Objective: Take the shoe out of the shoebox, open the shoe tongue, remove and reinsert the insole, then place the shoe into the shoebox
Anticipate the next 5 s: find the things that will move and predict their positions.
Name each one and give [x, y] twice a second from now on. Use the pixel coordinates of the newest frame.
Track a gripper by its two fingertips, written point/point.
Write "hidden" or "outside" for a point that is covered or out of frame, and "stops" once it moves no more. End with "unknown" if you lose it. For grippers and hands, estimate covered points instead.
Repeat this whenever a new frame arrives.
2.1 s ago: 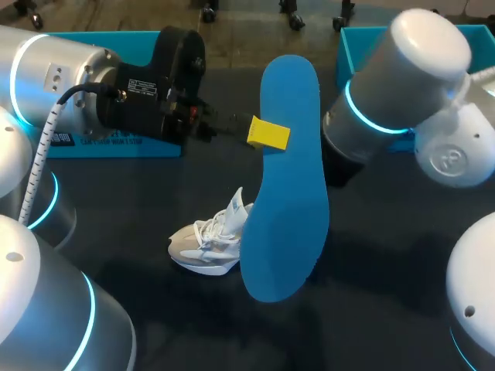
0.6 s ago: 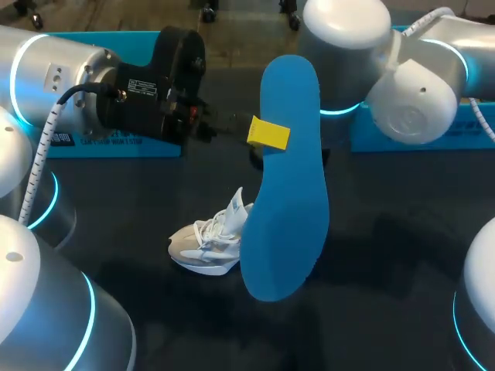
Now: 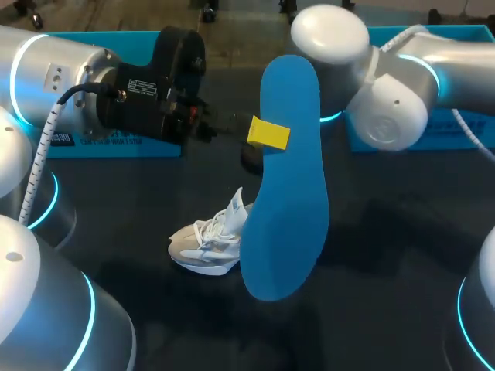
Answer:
white and beige sneaker: [230, 238] [230, 238] [230, 238] [225, 223] [219, 207] [213, 193] [217, 192] [213, 191] [227, 192] [257, 203] [261, 214]
robot's right gripper: [276, 219]/[278, 184] [272, 232]/[272, 199] [265, 223]/[265, 211] [261, 212]/[261, 211] [247, 199]/[248, 198] [239, 196]/[240, 195] [238, 199]/[239, 199] [234, 200]/[235, 200] [243, 201]/[245, 201] [276, 216]/[278, 217] [283, 226]/[284, 226]

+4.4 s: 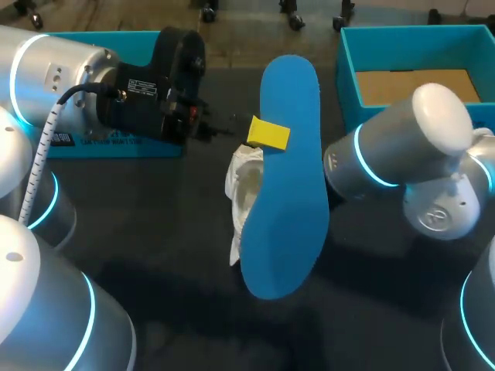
blue and black insole: [287, 183] [287, 183] [287, 183] [287, 183] [287, 183] [287, 183] [287, 183] [287, 183] [287, 183] [288, 182] [271, 151]
white and beige sneaker: [256, 201] [260, 212] [264, 223] stops
robot's left gripper: [289, 140]/[288, 140] [289, 140]/[288, 140] [289, 140]/[288, 140] [289, 140]/[288, 140] [289, 140]/[288, 140] [289, 140]/[288, 140] [289, 140]/[288, 140] [289, 140]/[288, 140] [289, 140]/[288, 140] [289, 140]/[288, 140] [272, 132]/[272, 133]
robot's right gripper: [271, 213]/[272, 214] [284, 225]/[286, 226] [280, 234]/[282, 234] [263, 232]/[283, 236] [248, 211]/[281, 221] [251, 190]/[275, 203] [255, 193]/[275, 208] [261, 179]/[279, 202] [282, 151]/[295, 183] [294, 147]/[303, 179] [294, 147]/[303, 179]

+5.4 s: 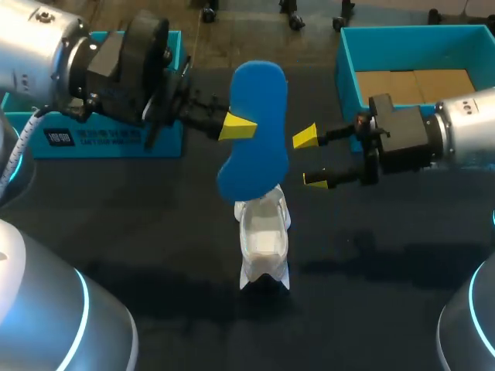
blue and black insole: [254, 134] [253, 136] [249, 145] [237, 156] [228, 172] [228, 178] [208, 167] [204, 162] [205, 159] [208, 158] [212, 150]
robot's left gripper: [256, 127]/[255, 130] [249, 137]/[248, 140] [248, 141]/[247, 144] [235, 162]/[234, 165] [222, 184]/[221, 186] [224, 193]/[224, 195] [196, 180]/[196, 182] [196, 168]/[196, 170] [196, 166]/[196, 167] [198, 168]/[197, 170] [202, 171]/[202, 172]

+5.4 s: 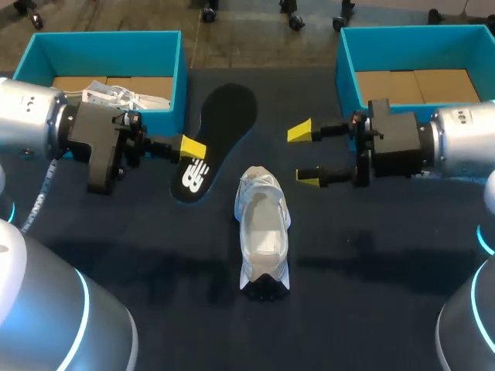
blue and black insole: [216, 141] [224, 146] [233, 150] [243, 151] [246, 154] [249, 161] [246, 168] [243, 173] [241, 174] [242, 173] [244, 171]
robot's left gripper: [204, 154]/[204, 155] [213, 152]/[212, 153] [223, 162]/[223, 163] [235, 166]/[235, 168] [229, 167]/[228, 181] [210, 145]/[203, 178] [209, 130]/[189, 160] [218, 112]/[185, 138] [226, 107]/[182, 124] [238, 108]/[188, 117] [254, 108]/[202, 113]
robot's right gripper: [288, 140]/[296, 174] [267, 128]/[272, 165] [252, 121]/[255, 145] [247, 128]/[248, 137] [247, 136]/[247, 138] [251, 143]/[251, 144] [248, 151]/[248, 152] [243, 156]/[243, 157] [241, 157]/[241, 159] [242, 155]/[242, 157] [244, 154]/[244, 156]

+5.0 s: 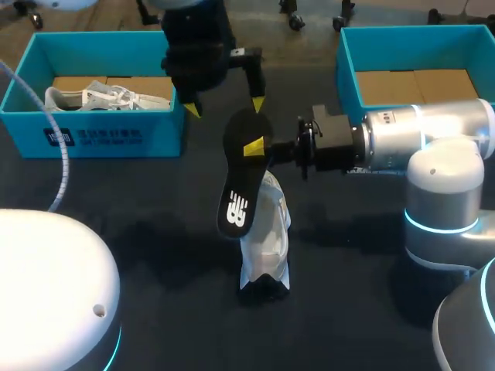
blue and black insole: [244, 171] [246, 170] [246, 170] [248, 169] [244, 165] [234, 169] [224, 173] [214, 176] [207, 177] [206, 186] [202, 203]
robot's left gripper: [254, 108]/[202, 113] [265, 109]/[212, 112] [253, 103]/[202, 115] [230, 101]/[186, 121] [213, 108]/[181, 137] [200, 115]/[184, 150] [194, 125]/[192, 155] [208, 132]/[209, 147] [220, 135]/[221, 143] [222, 144]/[222, 147] [219, 170]/[219, 173]
robot's right gripper: [244, 154]/[244, 156] [244, 155]/[245, 157] [246, 153]/[246, 154] [249, 151]/[249, 153] [245, 147]/[245, 148] [238, 147]/[238, 149] [228, 149]/[228, 151] [214, 154]/[214, 156] [206, 155]/[207, 156] [209, 151]/[210, 161] [235, 156]/[244, 182]

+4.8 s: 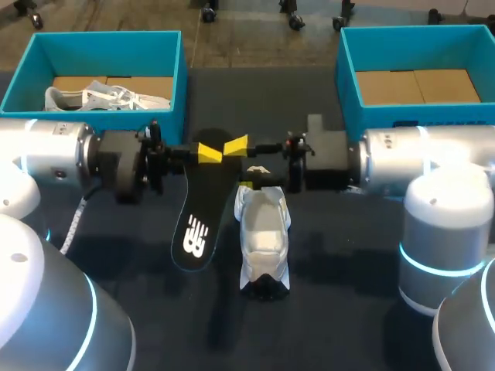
blue and black insole: [204, 199] [200, 210] [199, 217] [198, 214] [198, 204] [202, 198] [207, 191] [221, 206] [233, 222] [232, 229] [233, 233]
robot's left gripper: [221, 159]/[221, 162] [219, 185]/[219, 188] [222, 189]/[222, 193] [222, 189]/[222, 192] [222, 182]/[222, 186] [225, 184]/[225, 188] [231, 192]/[231, 195] [243, 209]/[243, 213] [251, 221]/[251, 224] [250, 225]/[250, 228] [251, 229]/[251, 233]
robot's right gripper: [224, 153]/[229, 175] [244, 170]/[258, 183] [256, 172]/[267, 173] [260, 173]/[271, 171] [268, 190]/[283, 164] [264, 193]/[282, 158] [277, 212]/[287, 166] [281, 237]/[288, 193] [291, 240]/[300, 199] [291, 241]/[297, 199] [307, 249]/[303, 206]

